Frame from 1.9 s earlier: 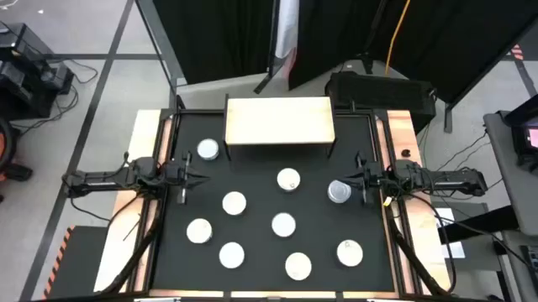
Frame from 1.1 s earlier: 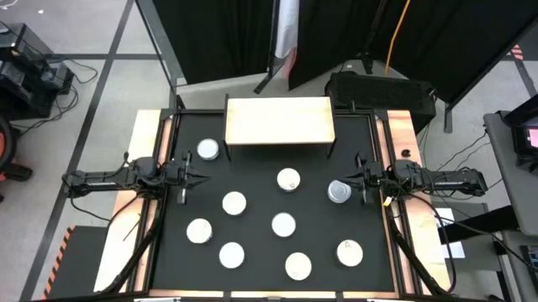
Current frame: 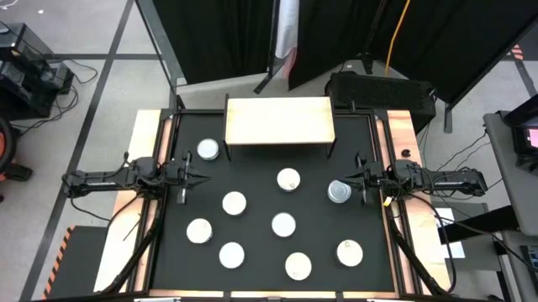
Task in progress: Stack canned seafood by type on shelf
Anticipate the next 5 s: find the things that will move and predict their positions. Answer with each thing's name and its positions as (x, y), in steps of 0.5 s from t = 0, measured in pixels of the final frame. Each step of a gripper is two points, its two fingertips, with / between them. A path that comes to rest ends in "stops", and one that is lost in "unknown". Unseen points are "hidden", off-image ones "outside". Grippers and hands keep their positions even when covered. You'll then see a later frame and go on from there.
right gripper: (338, 178)/(338, 180) (338, 178)/(338, 180) (338, 178)/(338, 180) (338, 178)/(338, 180) (338, 178)/(338, 180) (338, 178)/(338, 180) (338, 178)/(338, 180) (343, 172)/(343, 175) (357, 158)/(357, 160) (366, 149)/(366, 151) (352, 162)/(352, 164)

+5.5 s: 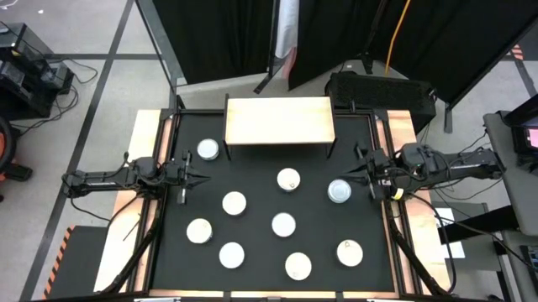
left gripper: (209, 177)/(209, 179) (191, 161)/(191, 163) (173, 145)/(173, 147) (196, 133)/(196, 136) (242, 168)/(242, 170) (261, 187)/(261, 189) (262, 196)/(262, 198) (264, 205)/(264, 207) (256, 204)/(256, 206) (249, 198)/(249, 199) (248, 201)/(248, 204)
right gripper: (339, 174)/(339, 177) (337, 174)/(337, 177) (336, 174)/(336, 177) (335, 174)/(335, 177) (335, 174)/(335, 177) (333, 178)/(333, 181) (330, 185)/(330, 187) (327, 191)/(327, 193) (319, 197)/(319, 199) (312, 197)/(312, 200) (308, 199)/(308, 201)

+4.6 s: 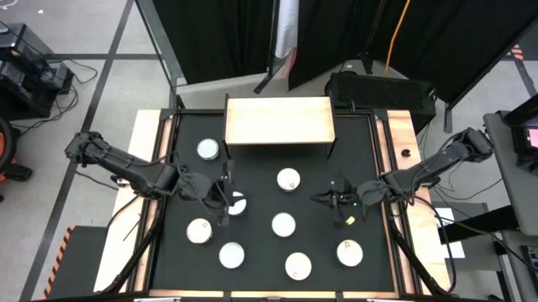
left gripper: (247, 196)/(247, 198) (248, 202)/(248, 205) (248, 201)/(247, 206) (255, 194)/(255, 195) (240, 185)/(240, 187) (240, 184)/(240, 185) (241, 185)/(241, 187) (240, 184)/(240, 186) (238, 182)/(238, 184) stops
right gripper: (310, 197)/(310, 200) (307, 199)/(307, 201) (304, 201)/(304, 203) (302, 191)/(302, 195) (305, 185)/(305, 191) (324, 210)/(324, 215) (341, 228)/(342, 241) (346, 233)/(347, 256) (350, 238)/(345, 259) (353, 242)/(344, 262) (352, 242)/(344, 262)

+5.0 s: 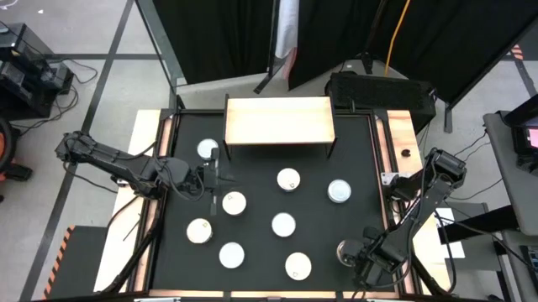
round seafood can with pink and blue label: (349, 253) (350, 253) (355, 256) (356, 251) (360, 246) stops
right gripper: (352, 242)/(344, 262) (353, 242)/(344, 262) (358, 245)/(346, 263) (364, 247)/(346, 259) (371, 246)/(351, 258) (373, 246)/(352, 256) (372, 246)/(351, 256) (372, 244)/(352, 254) (372, 241)/(352, 251) stops

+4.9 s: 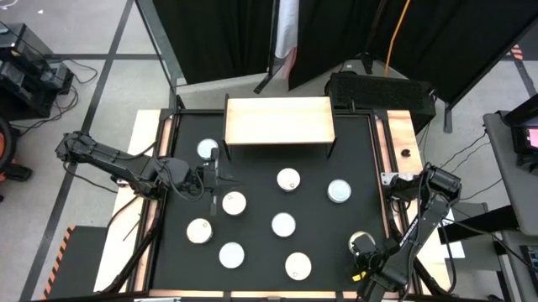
round seafood can with pink and blue label: (361, 244) (362, 247) (361, 251) (364, 250) (364, 250) hidden hidden (354, 251) (351, 250) (328, 249) (291, 199)
left gripper: (240, 181)/(240, 183) (240, 181)/(240, 183) (240, 181)/(240, 183) (240, 181)/(240, 183) (241, 181)/(241, 183) (243, 182)/(243, 183) (245, 182)/(245, 184) (245, 182)/(245, 183) (244, 181)/(244, 182) (236, 194)/(236, 197) (220, 209)/(219, 211)
right gripper: (372, 239)/(351, 249) (372, 242)/(351, 251) (372, 246)/(350, 255) (375, 249)/(352, 258) (373, 251)/(351, 263) (365, 246)/(347, 263) (360, 242)/(346, 263) (353, 241)/(348, 262) (351, 240)/(346, 261) (331, 240)/(327, 259) (300, 190)/(296, 209)

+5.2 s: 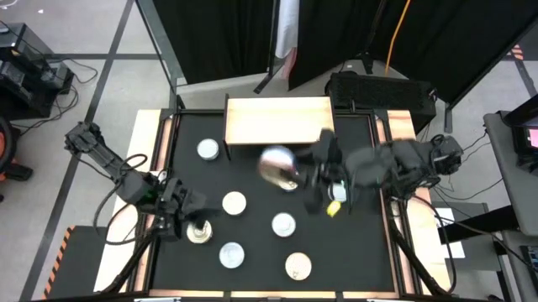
round seafood can with pink and blue label: (277, 165) (256, 133) (253, 113) stops
left gripper: (212, 212)/(210, 215) (233, 156)/(234, 159) (240, 125)/(242, 127) (244, 117)/(245, 119) (247, 109)/(249, 111) (248, 110)/(250, 111) (248, 112)/(250, 114) stops
right gripper: (288, 157)/(283, 175) (270, 123)/(262, 137) (264, 103)/(256, 114) (262, 101)/(254, 110) (260, 98)/(252, 107) (260, 94)/(253, 103) (264, 84)/(259, 93) (291, 74)/(282, 90) (311, 113)/(306, 134) (310, 152)/(311, 173) (307, 170)/(308, 189)

